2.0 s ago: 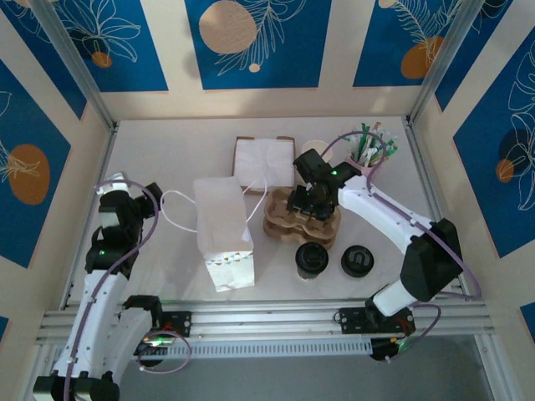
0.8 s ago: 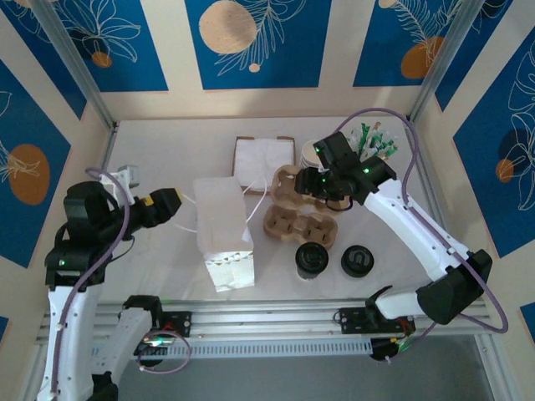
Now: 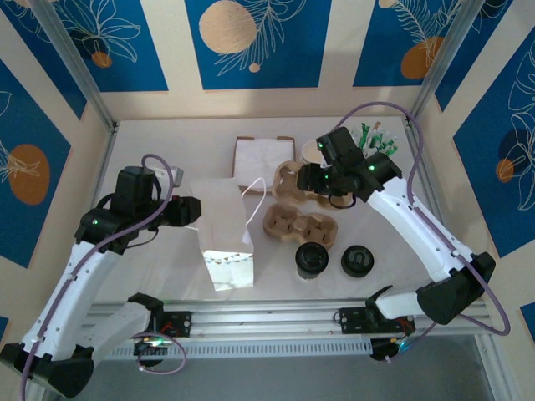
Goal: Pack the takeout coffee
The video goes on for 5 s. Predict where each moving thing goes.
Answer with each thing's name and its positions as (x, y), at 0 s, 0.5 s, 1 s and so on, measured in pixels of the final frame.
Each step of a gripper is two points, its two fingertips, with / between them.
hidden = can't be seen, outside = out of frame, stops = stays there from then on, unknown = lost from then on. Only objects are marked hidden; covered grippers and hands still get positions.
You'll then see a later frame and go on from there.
brown pulp cup carrier: (312, 185) (314, 185) (317, 187) (320, 189) (323, 191) (324, 186) (306, 166) (258, 171) (214, 179) (211, 199) (215, 209)
robot's left gripper: (188, 206)/(200, 206) (190, 201)/(199, 202) (188, 196)/(200, 200) (192, 195)/(198, 198) (203, 192)/(204, 193) (206, 184)/(214, 191) (187, 168)/(214, 184) (161, 190)/(187, 196) (143, 200)/(167, 199) (138, 202)/(160, 199) (137, 202)/(159, 198)
robot's right gripper: (303, 181)/(321, 183) (306, 180)/(324, 182) (308, 181)/(326, 182) (310, 184)/(328, 185) (314, 186)/(333, 186) (316, 180)/(335, 180) (296, 159)/(314, 156) (251, 143)/(267, 139) (207, 173)/(222, 165) (200, 195)/(214, 186) (206, 204)/(219, 195)

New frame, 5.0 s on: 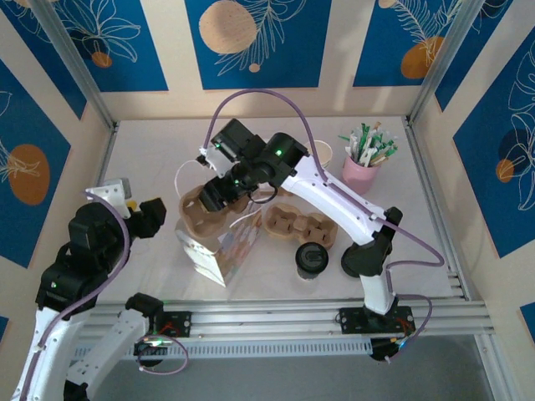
brown pulp cup carrier: (215, 209) (219, 219) (222, 225) (223, 225) (225, 226) (227, 223) (229, 220) (230, 224) (229, 229) (229, 232) (228, 233)
robot's left gripper: (137, 202)/(159, 198) (147, 200)/(166, 198) (153, 200)/(176, 197) (166, 196)/(187, 192) (183, 196)/(193, 194) (188, 196)/(191, 196) stops
robot's right gripper: (206, 204)/(219, 195) (214, 207)/(227, 196) (217, 220)/(228, 207) (219, 223)/(229, 209) (220, 221)/(230, 208) (221, 214)/(230, 202) (225, 215)/(234, 202) (226, 223)/(233, 209) (227, 228)/(234, 213) (225, 231)/(233, 216) (224, 233)/(232, 217)

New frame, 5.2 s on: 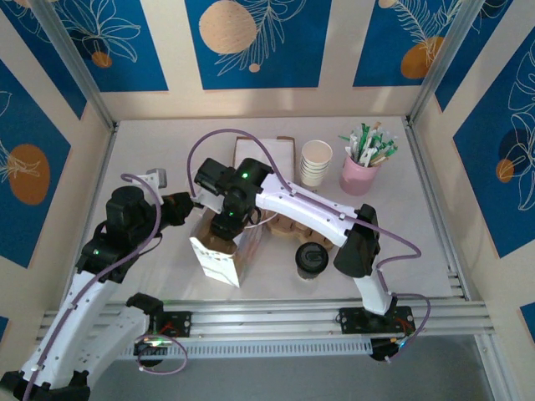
robot's left gripper: (190, 196)/(193, 195) (191, 196)/(193, 195) (191, 196)/(193, 195) (191, 195)/(193, 195) (191, 195)/(193, 194) (191, 195)/(194, 195) (190, 194)/(190, 194) (177, 196)/(177, 196) (173, 197)/(176, 195) (157, 193)/(179, 186) (129, 188)/(147, 182)
robot's right gripper: (224, 233)/(232, 217) (222, 236)/(234, 214) (221, 238)/(235, 212) (219, 241)/(235, 212) (215, 228)/(233, 199) (217, 212)/(234, 193) (222, 204)/(239, 196) (218, 193)/(237, 188) (215, 187)/(234, 183) (211, 189)/(232, 183) (213, 183)/(235, 176)

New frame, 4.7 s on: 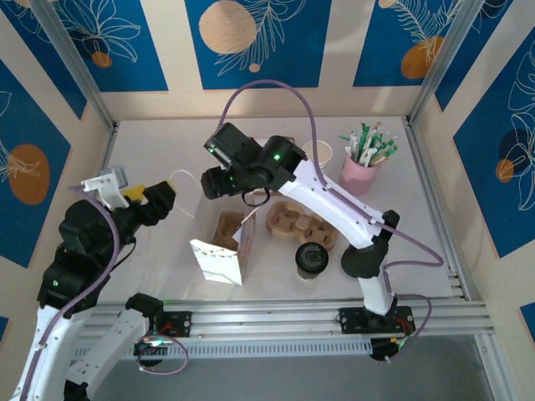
white patterned paper bag: (222, 228) (222, 228) (222, 228) (224, 228) (232, 228) (238, 227) stops
brown pulp cup carrier: (227, 235) (227, 235) (227, 235) (229, 235) (235, 235) (239, 234) stops
robot's left gripper: (146, 186)/(170, 180) (138, 194)/(151, 187) (157, 221)/(162, 216) (191, 244)/(195, 240) (212, 257)/(216, 254) (223, 259)/(228, 256) (212, 249)/(219, 247) (198, 237)/(206, 234) (185, 233)/(196, 230) (181, 233)/(192, 230) (180, 232)/(192, 229)
robot's right gripper: (211, 187)/(232, 181) (216, 184)/(238, 178) (221, 183)/(243, 176) (247, 167)/(275, 166) (247, 170)/(270, 173) (234, 166)/(257, 169) (267, 142)/(301, 145) (319, 211)/(351, 212) (309, 258)/(341, 256) (301, 259)/(330, 258) (300, 260)/(327, 259)

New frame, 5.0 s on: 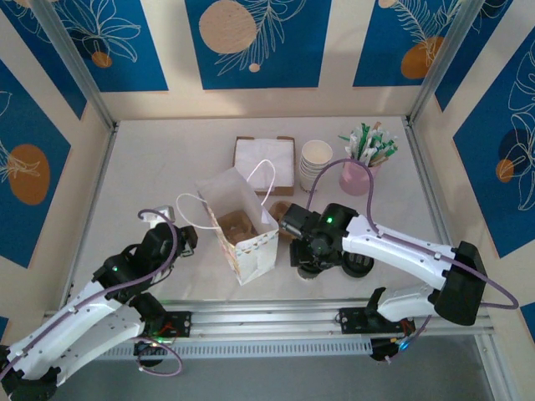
black lidded coffee cup: (311, 261) (311, 260) (310, 259) (311, 258) (313, 256) (315, 251) (321, 223) (305, 198) (276, 197) (247, 201) (239, 212)
robot's left gripper: (180, 232)/(192, 229) (180, 232)/(192, 229) (181, 231)/(192, 228) (182, 231)/(193, 228) (182, 231)/(193, 228) (179, 230)/(190, 227) (175, 228)/(187, 225) (174, 229)/(182, 222) (192, 198)/(198, 192) (207, 190)/(213, 184) (211, 203)/(216, 197)
robot's right gripper: (300, 260)/(327, 259) (300, 257)/(326, 256) (299, 255)/(326, 254) (299, 253)/(327, 251) (300, 250)/(326, 249) (306, 247)/(331, 245) (320, 225)/(345, 224) (317, 201)/(340, 194) (267, 198)/(290, 184) (239, 205)/(263, 191) (234, 215)/(256, 200)

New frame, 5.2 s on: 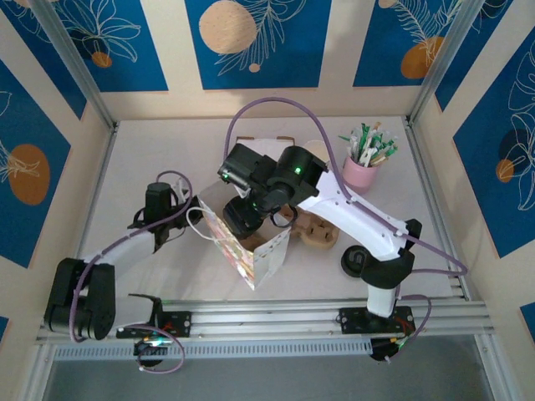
black lidded coffee cup: (239, 217) (243, 224) (243, 229) (243, 232) (245, 235) (247, 236) (248, 238) (251, 239) (253, 241) (256, 243) (258, 245)
robot's left gripper: (211, 207)/(217, 201) (209, 216)/(215, 211) (206, 220)/(212, 214) (196, 209)/(209, 202) (186, 200)/(204, 194) (181, 190)/(199, 185) (199, 197)/(210, 197) (202, 203)/(213, 203) (200, 206)/(213, 207) stops
robot's right gripper: (236, 221)/(257, 205) (241, 228)/(261, 212) (242, 236)/(260, 219) (242, 239)/(259, 222) (243, 243)/(259, 227) (247, 247)/(262, 231) (246, 247)/(261, 231) (247, 248)/(262, 231) (248, 249)/(262, 232) (254, 252)/(269, 235) (257, 253)/(273, 238)

